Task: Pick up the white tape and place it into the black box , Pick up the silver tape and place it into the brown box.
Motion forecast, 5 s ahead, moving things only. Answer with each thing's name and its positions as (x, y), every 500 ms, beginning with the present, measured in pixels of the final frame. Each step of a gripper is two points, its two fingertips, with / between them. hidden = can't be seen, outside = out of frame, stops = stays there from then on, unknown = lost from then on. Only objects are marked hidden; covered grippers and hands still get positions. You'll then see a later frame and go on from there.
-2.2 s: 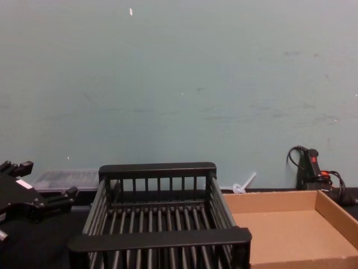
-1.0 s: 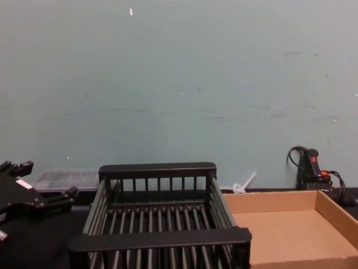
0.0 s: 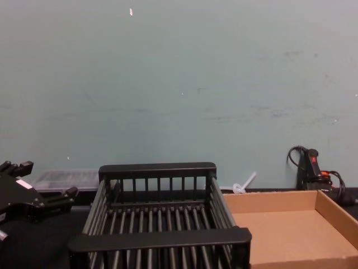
white tape roll: hidden hidden hidden hidden hidden hidden hidden hidden hidden (277, 212) (234, 203)
right gripper: outside outside outside outside outside outside outside outside outside (283, 194)/(286, 190) (242, 185)/(245, 180)

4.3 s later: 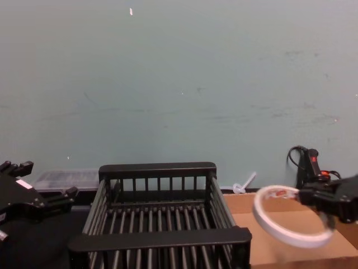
white tape roll: (294, 216) (251, 207) (213, 198) (193, 194) (189, 197) (189, 223) (189, 239) stops
right gripper: (299, 198)/(303, 193) (258, 188)/(262, 184) (220, 180)/(224, 175) (200, 176)/(204, 172) (195, 176)/(200, 171) (191, 180)/(204, 167) (199, 183)/(220, 163) (218, 184)/(243, 161) (237, 184)/(266, 159) outside outside

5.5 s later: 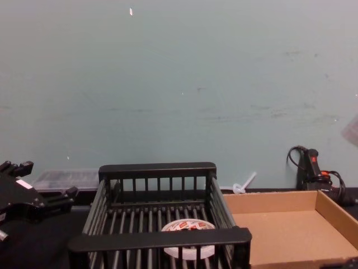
silver tape roll: hidden hidden hidden hidden hidden hidden hidden hidden (299, 268) (303, 239) (303, 219)
right gripper: outside outside outside outside outside outside outside outside (296, 258)/(302, 251) (302, 227)/(309, 221) (303, 207)/(310, 202)

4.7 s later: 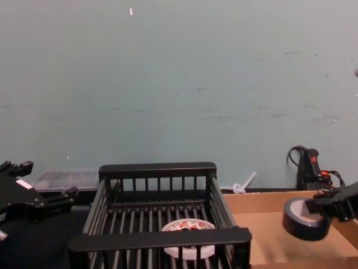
silver tape roll: (307, 219) (301, 219) (298, 229) (299, 242) stops
right gripper: (307, 207)/(313, 201) (301, 208)/(307, 202) (297, 208)/(306, 202) (294, 209)/(308, 201) (287, 212)/(315, 197) (291, 208)/(325, 189) (313, 199)/(352, 174) (325, 212)/(356, 188) (332, 219)/(357, 196) stops

